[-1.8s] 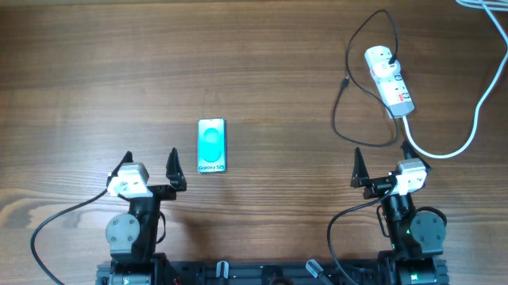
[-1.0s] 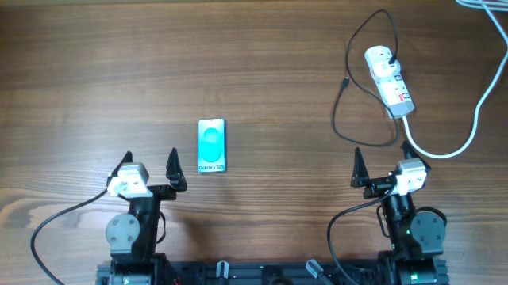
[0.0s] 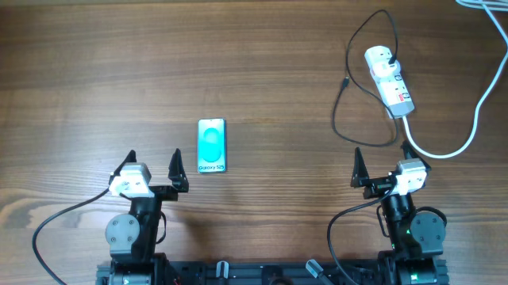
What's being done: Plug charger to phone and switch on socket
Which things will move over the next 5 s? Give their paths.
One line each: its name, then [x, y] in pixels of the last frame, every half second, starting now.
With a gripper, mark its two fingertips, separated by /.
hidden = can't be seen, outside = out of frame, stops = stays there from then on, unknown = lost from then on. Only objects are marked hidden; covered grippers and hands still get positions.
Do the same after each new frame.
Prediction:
robot's left gripper: [135, 152]/[176, 151] [130, 153]/[173, 152] [122, 143]/[168, 142] [150, 113]/[192, 112] [177, 133]/[215, 129] [181, 133]/[220, 130] [189, 147]/[225, 145] [193, 150]/[228, 149] [200, 149]/[224, 148] [201, 152]/[223, 147] [198, 153]/[227, 146]

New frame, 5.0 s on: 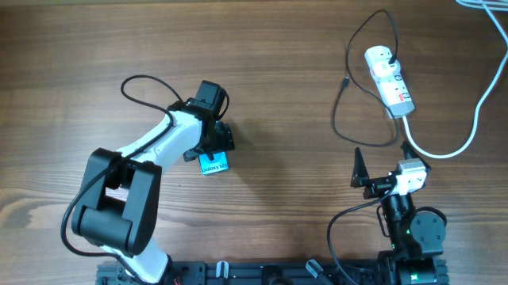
blue-screen Galaxy phone: [210, 147] [210, 147] [210, 147] [210, 151] [212, 152] [221, 149] [230, 153] [236, 153] [242, 150] [247, 141] [241, 139]
robot's left gripper: [198, 153]/[227, 146] [196, 150]/[231, 141] [199, 148]/[221, 142] [200, 150]/[221, 145] [202, 154]/[223, 148] [212, 150]/[233, 144] [224, 157]/[244, 149] [229, 159]/[249, 149] [239, 155]/[257, 142] [244, 146]/[260, 131] [240, 143]/[256, 127]
robot's right gripper: [358, 149]/[402, 142] [358, 149]/[402, 142] [358, 149]/[402, 142] [358, 149]/[402, 142] [358, 149]/[402, 142] [358, 149]/[402, 142] [358, 149]/[402, 142] [358, 149]/[402, 142] [358, 149]/[402, 142] [360, 145]/[371, 150] [341, 154]/[353, 156]

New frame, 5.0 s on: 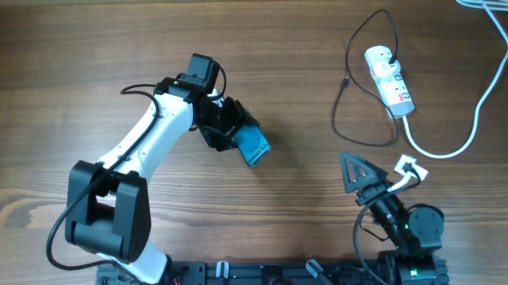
blue-screen Galaxy phone: [241, 139] [244, 133] [246, 131] [256, 127] [260, 127] [264, 127] [266, 127] [262, 129] [253, 134] [247, 136] [248, 129]
robot's left gripper: [240, 143]/[256, 127] [243, 137]/[257, 119] [245, 135]/[259, 118] [252, 132]/[266, 115] [260, 131]/[274, 114] [261, 132]/[275, 115] [260, 133]/[276, 113] [217, 121]/[239, 92] [190, 141]/[211, 113] [225, 137]/[243, 115] [237, 130]/[243, 120]
robot's right gripper: [341, 154]/[353, 156] [306, 148]/[325, 147] [257, 139]/[278, 135] [258, 127]/[273, 128] [260, 126]/[273, 129] [266, 124]/[270, 125] [268, 124]/[270, 124] [264, 131]/[265, 132] [245, 135]/[245, 137] [246, 130]/[245, 131] [247, 127]/[246, 129]

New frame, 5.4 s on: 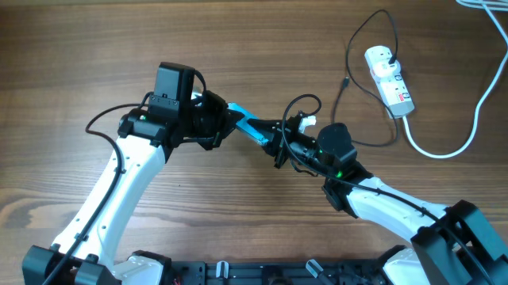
robot's right gripper: [249, 123]/[249, 125] [248, 124]/[247, 134] [251, 125]/[269, 138] [306, 122]/[337, 135] [330, 84]/[363, 97] [331, 82]/[355, 91] [333, 91]/[334, 91] [301, 127]/[315, 128] [295, 118]/[328, 118] [307, 123]/[326, 121] [300, 127]/[315, 124]

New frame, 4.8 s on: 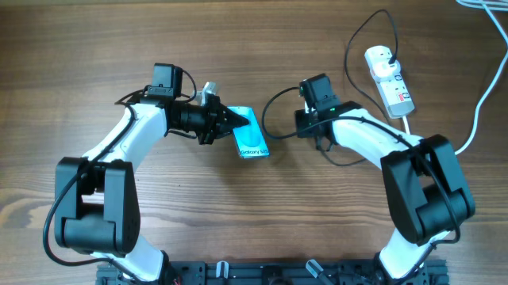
blue-screen Galaxy phone: [248, 132] [248, 131] [249, 123] [251, 105] [256, 86] [252, 78] [248, 78] [249, 79] stops
black charger cable plug: hidden hidden hidden [282, 146] [276, 136] [269, 126] [265, 125] [260, 123] stops
robot's left gripper: [247, 124]/[247, 124] [247, 124]/[247, 124] [248, 114]/[248, 114] [252, 92]/[252, 92] [258, 72]/[258, 72] [253, 69]/[253, 69] [248, 67]/[248, 67] [250, 69]/[250, 68] stops
robot's right gripper: [301, 127]/[318, 123] [306, 127]/[307, 126] [299, 141]/[300, 141] [291, 155]/[291, 155] [281, 144]/[280, 144] [269, 132]/[269, 132] [268, 132]/[268, 132] [261, 132]/[261, 132] stops

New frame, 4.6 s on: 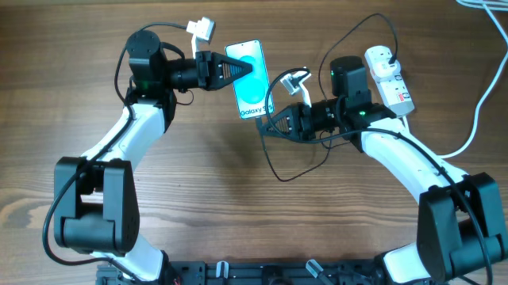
blue-screen Galaxy phone: [250, 79] [250, 82] [250, 85] [246, 87] [243, 83] [236, 82] [236, 84] [238, 87] [239, 91] [241, 101] [256, 116]
black charger cable plug: [260, 123] [259, 127] [258, 130] [255, 131] [253, 127] [247, 126] [247, 128] [248, 131] [248, 135] [252, 141] [269, 151]
robot's left gripper: [252, 70]/[252, 70] [252, 71]/[252, 71] [251, 72]/[251, 72] [234, 67]/[234, 67] [245, 71]/[245, 71] [235, 72]/[235, 72] [237, 76]/[237, 76] [240, 79]/[240, 78] [247, 87]/[247, 87] [240, 90]/[240, 90] [257, 106]/[257, 105]
robot's right gripper: [260, 129]/[260, 129] [259, 129]/[259, 129] [258, 126]/[258, 125] [257, 126]/[258, 126] [246, 134]/[247, 134] [247, 135]/[247, 135] [246, 138]/[246, 138] [248, 139]/[248, 139] [249, 137]/[250, 137] [248, 133]/[259, 132] [279, 111]/[304, 107]

